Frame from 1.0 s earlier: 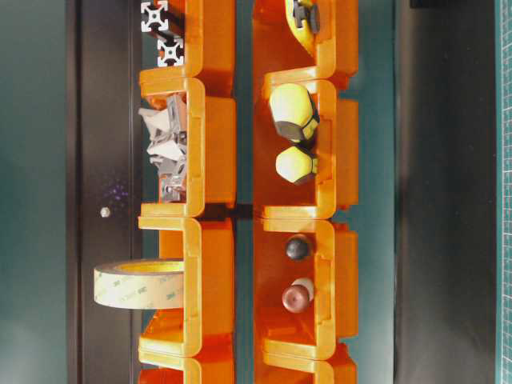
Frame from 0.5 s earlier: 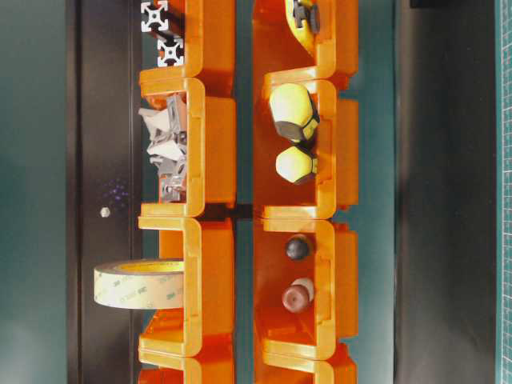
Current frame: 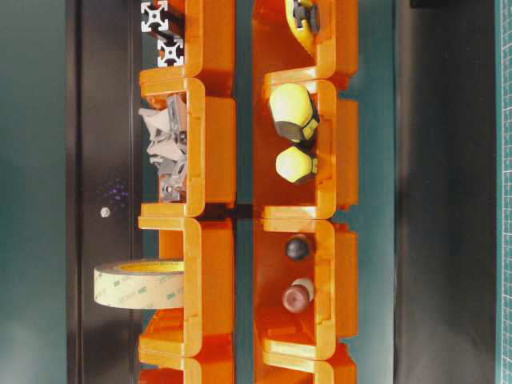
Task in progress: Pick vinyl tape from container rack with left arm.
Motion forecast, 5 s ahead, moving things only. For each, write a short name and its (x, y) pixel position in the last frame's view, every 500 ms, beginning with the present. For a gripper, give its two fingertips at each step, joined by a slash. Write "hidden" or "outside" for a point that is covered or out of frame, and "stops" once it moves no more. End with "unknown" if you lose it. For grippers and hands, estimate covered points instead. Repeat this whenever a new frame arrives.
red vinyl tape roll: (164, 380) (164, 380) (164, 380) (164, 380) (164, 380) (159, 382) (43, 374) (214, 332) (389, 290) (445, 274) hidden
black gripper: outside outside outside outside outside outside (36, 382)/(44, 382) (208, 341)/(232, 354) (382, 298)/(422, 323) (441, 281)/(485, 308) (454, 269)/(508, 333)

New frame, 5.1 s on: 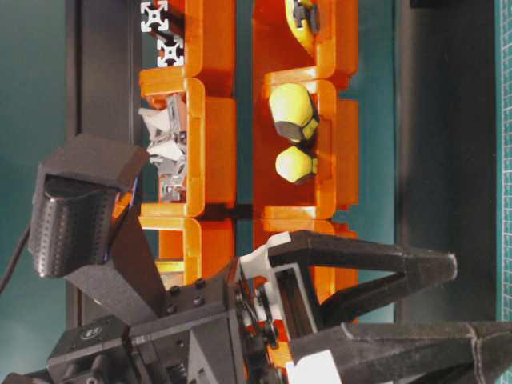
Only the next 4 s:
black gripper: (455, 266)/(510, 339) (467, 304)/(474, 322) (444, 284)/(465, 310) (418, 262)/(483, 331) (224, 280)/(229, 368) (117, 339)/(104, 382) (86, 368)/(69, 382) (69, 375)/(49, 382) (55, 378)/(35, 382)

